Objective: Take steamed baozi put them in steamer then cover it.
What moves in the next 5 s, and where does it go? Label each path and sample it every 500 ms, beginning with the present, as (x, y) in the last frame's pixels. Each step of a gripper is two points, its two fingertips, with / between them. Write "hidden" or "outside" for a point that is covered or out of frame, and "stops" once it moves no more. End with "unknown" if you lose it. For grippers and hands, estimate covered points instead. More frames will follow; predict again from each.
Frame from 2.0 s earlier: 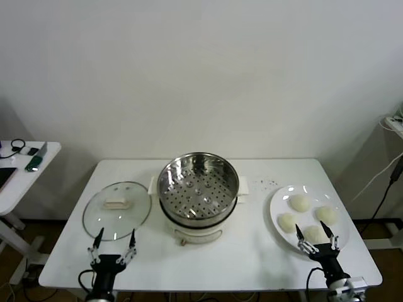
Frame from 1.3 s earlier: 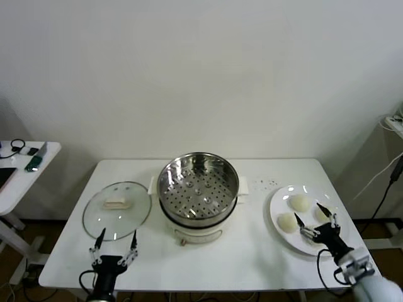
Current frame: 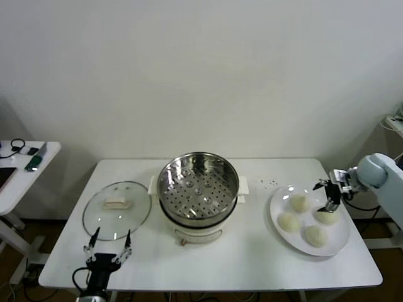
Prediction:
white baozi: (300, 203) (300, 203) (300, 203) (299, 201) (292, 176) (259, 143) (217, 151) (201, 166) (200, 175) stops
robot's right gripper: (309, 192)/(313, 213) (301, 193)/(306, 213) (298, 196)/(304, 214) (298, 195)/(303, 211) (285, 164)/(294, 180) (240, 135)/(256, 147) (198, 153)/(218, 158) (189, 169)/(208, 172) (188, 176)/(210, 179) (190, 168)/(213, 172) (218, 147)/(239, 159)

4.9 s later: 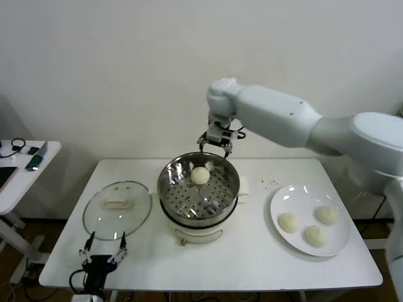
white baozi: (288, 222) (288, 222) (288, 222) (288, 222) (288, 222) (288, 221) (288, 200) (251, 167) (211, 156) (186, 180) (183, 191)
robot's left gripper: (92, 235)/(122, 234) (93, 235)/(122, 235) (92, 235)/(122, 235) (91, 237)/(120, 236) (92, 238)/(121, 238) (92, 238)/(121, 238) (93, 236)/(123, 236) (98, 233)/(126, 233) (99, 229)/(129, 229) (95, 230)/(124, 231) (92, 230)/(122, 231)
robot's right gripper: (209, 150)/(230, 160) (264, 157)/(278, 177) (289, 192)/(298, 213) (290, 211)/(297, 232) (286, 215)/(292, 236) (287, 215)/(291, 233) (285, 187)/(288, 205) (253, 145)/(254, 163) (203, 154)/(204, 173) (184, 179)/(185, 197) (182, 186)/(184, 205)

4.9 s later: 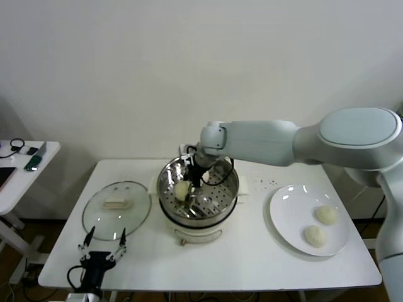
white baozi: (315, 235) (315, 235) (315, 235) (315, 235) (315, 235) (315, 235) (315, 235) (311, 225) (306, 208) (279, 171) (232, 159)
robot's left gripper: (92, 230)/(122, 231) (93, 231)/(122, 232) (93, 233)/(123, 233) (93, 232)/(122, 233) (91, 235)/(120, 235) (89, 239)/(119, 239) (90, 240)/(120, 240) (91, 240)/(121, 240) (93, 238)/(123, 238) (94, 240)/(124, 240) (96, 235)/(125, 236)
robot's right gripper: (183, 186)/(184, 204) (184, 182)/(186, 203) (213, 171)/(219, 193) (272, 182)/(282, 205) (304, 207)/(314, 230) (309, 223)/(320, 246) (309, 227)/(320, 250) (309, 228)/(318, 247) (302, 210)/(313, 229) (267, 160)/(284, 173) (212, 156)/(233, 163)

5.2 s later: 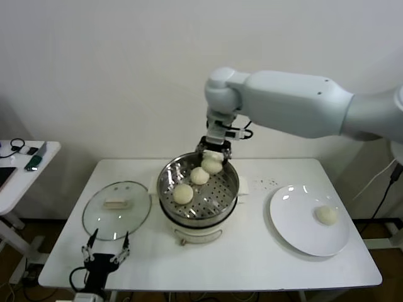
white baozi: (212, 164) (203, 193) (201, 205) stops
white baozi: (326, 215) (326, 215) (326, 215) (326, 215) (326, 215) (326, 215) (326, 215) (325, 215) (325, 215) (324, 215) (315, 205)
robot's right gripper: (198, 168)/(220, 173) (191, 199)/(213, 200) (189, 211)/(210, 212) (188, 211)/(213, 212) (193, 191)/(219, 196) (241, 163)/(260, 180) (295, 175)/(308, 196) (319, 196)/(330, 217) (324, 202)/(332, 223) (321, 207)/(329, 228) (320, 208)/(327, 226)

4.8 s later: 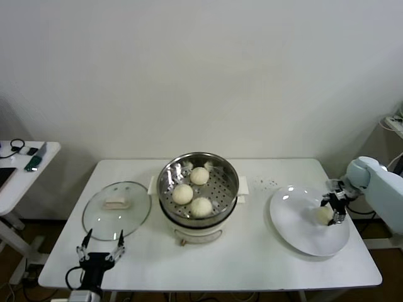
white baozi: (324, 215) (303, 189) (282, 164) (243, 152) (220, 164) (217, 180) (218, 187) stops
robot's left gripper: (90, 233)/(119, 233) (92, 234)/(121, 234) (99, 232)/(129, 234) (104, 228)/(133, 231) (102, 226)/(132, 230) (102, 226)/(131, 230) (103, 226)/(132, 229) (103, 225)/(132, 228) (101, 224)/(130, 227) (98, 217)/(127, 220) (92, 211)/(122, 217)
robot's right gripper: (320, 209)/(327, 227) (318, 201)/(324, 218) (282, 160)/(284, 177) (235, 143)/(237, 160) (215, 160)/(217, 177) (214, 177)/(217, 194) (216, 183)/(219, 200) (216, 180)/(220, 200) (216, 163)/(219, 184) (227, 132)/(221, 153) (261, 130)/(244, 145)

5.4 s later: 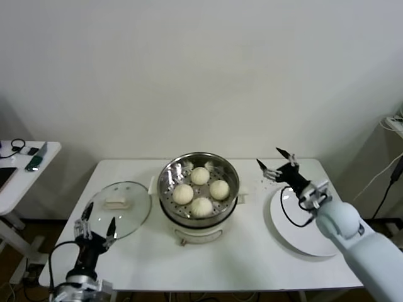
glass lid with cream handle: (117, 211) (117, 211) (117, 211) (117, 211) (117, 211) (112, 210) (106, 209) (100, 208) (91, 202) (106, 189) (134, 181)
robot's left gripper: (88, 206)/(112, 219) (99, 200)/(108, 216) (106, 193)/(112, 208) (109, 190)/(113, 205) (111, 187)/(114, 202) (114, 192)/(115, 198) (110, 193)/(110, 194) (98, 190)/(99, 191) (85, 183)/(86, 185) (95, 168)/(96, 170) (134, 159)/(135, 161)
robot's right gripper: (279, 150)/(258, 160) (308, 180)/(286, 185) (316, 193)/(292, 197) (317, 198)/(294, 201) (316, 201)/(293, 205) (314, 204)/(291, 208) (314, 204)/(290, 208) (314, 202)/(291, 207) (315, 202)/(292, 207) (313, 199)/(290, 205) (310, 196)/(287, 201)

